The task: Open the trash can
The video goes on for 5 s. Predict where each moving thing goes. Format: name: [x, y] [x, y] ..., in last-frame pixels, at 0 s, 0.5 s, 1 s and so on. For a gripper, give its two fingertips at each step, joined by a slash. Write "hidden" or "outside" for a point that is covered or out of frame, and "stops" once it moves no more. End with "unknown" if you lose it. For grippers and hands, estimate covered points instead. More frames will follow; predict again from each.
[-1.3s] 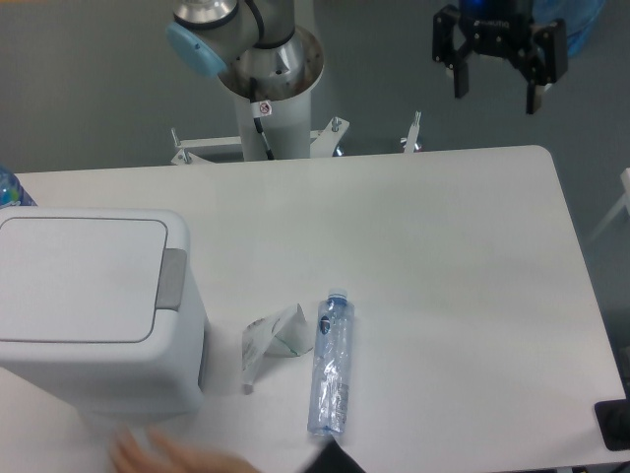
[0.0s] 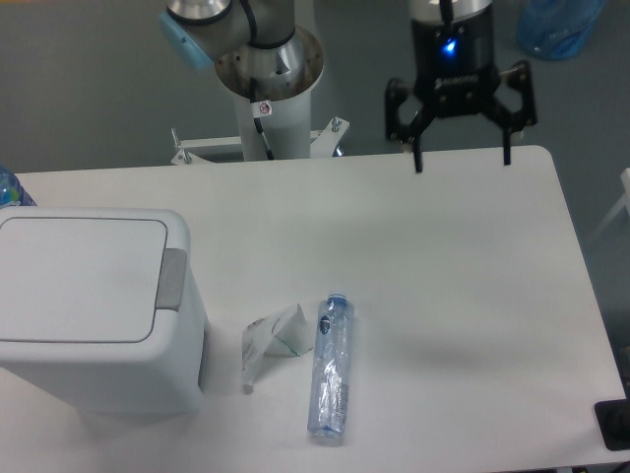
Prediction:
white trash can lid: [78, 279] [78, 279] [78, 279] [78, 279] [78, 279] [78, 279] [78, 279] [78, 279] [78, 279] [72, 273] [45, 260]
gripper: [494, 179]/[415, 185] [420, 232]/[341, 245] [322, 274]/[244, 285] [278, 293]/[199, 299] [265, 301]/[187, 305] [259, 306]/[182, 310] stops

